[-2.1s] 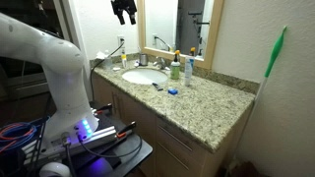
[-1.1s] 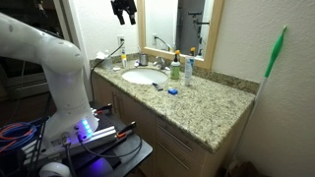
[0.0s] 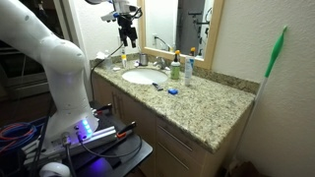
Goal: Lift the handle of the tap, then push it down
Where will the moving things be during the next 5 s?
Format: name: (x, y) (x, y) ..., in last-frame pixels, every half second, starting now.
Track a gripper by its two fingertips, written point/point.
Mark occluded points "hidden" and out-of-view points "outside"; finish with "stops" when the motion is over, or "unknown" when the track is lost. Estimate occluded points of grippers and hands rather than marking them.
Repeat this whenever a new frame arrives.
gripper: (134, 47)/(127, 46) (149, 52)/(140, 50) (150, 52)/(141, 51) (163, 53)/(154, 53) (163, 53)/(155, 53) (163, 52)/(155, 51) (158, 50)/(150, 47) (159, 56)/(151, 54) (159, 58)/(150, 56) (158, 57)/(150, 54) (161, 59)/(153, 55)

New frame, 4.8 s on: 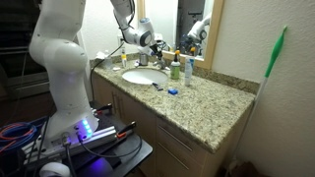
gripper: (159, 59)/(152, 56) (161, 60)/(154, 56) (160, 59)/(156, 57) (160, 58)/(158, 57) (160, 53)/(158, 51) (159, 42)/(157, 40) (162, 37)/(155, 34) (162, 38)/(154, 35) (164, 53)/(158, 49) (162, 55)/(156, 50) (161, 52)/(154, 48)

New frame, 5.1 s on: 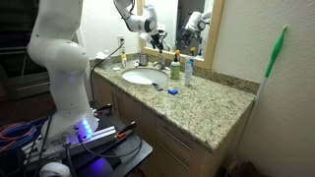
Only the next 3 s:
gripper: (161, 52)/(154, 49) (161, 54)/(155, 50) (162, 56)/(156, 52) (160, 57)/(156, 54) (158, 57)/(156, 56) (157, 57)/(156, 56) (156, 60)/(155, 59)

